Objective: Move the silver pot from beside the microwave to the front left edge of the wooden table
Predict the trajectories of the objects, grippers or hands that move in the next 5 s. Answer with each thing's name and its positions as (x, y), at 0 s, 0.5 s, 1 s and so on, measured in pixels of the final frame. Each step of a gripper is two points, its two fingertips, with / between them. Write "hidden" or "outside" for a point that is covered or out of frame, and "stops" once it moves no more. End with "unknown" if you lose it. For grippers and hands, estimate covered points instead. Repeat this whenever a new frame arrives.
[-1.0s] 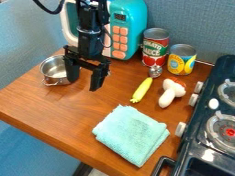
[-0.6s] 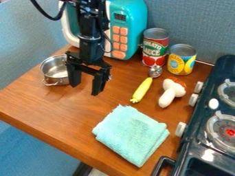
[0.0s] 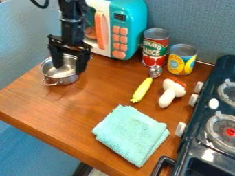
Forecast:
silver pot: (61, 70) (61, 70) (61, 70) (61, 70) (61, 70) (61, 70) (63, 71) (47, 85) (37, 94) (35, 93) (32, 93)
black robot gripper: (58, 67)/(79, 74) (55, 60)/(75, 66) (61, 64)/(80, 70) (66, 69)/(85, 74) (73, 72)/(88, 76) (76, 75)/(84, 78) (77, 78)/(81, 79) (63, 93)/(68, 94) (55, 102)/(59, 104) (57, 95)/(66, 99) (58, 87)/(73, 94)

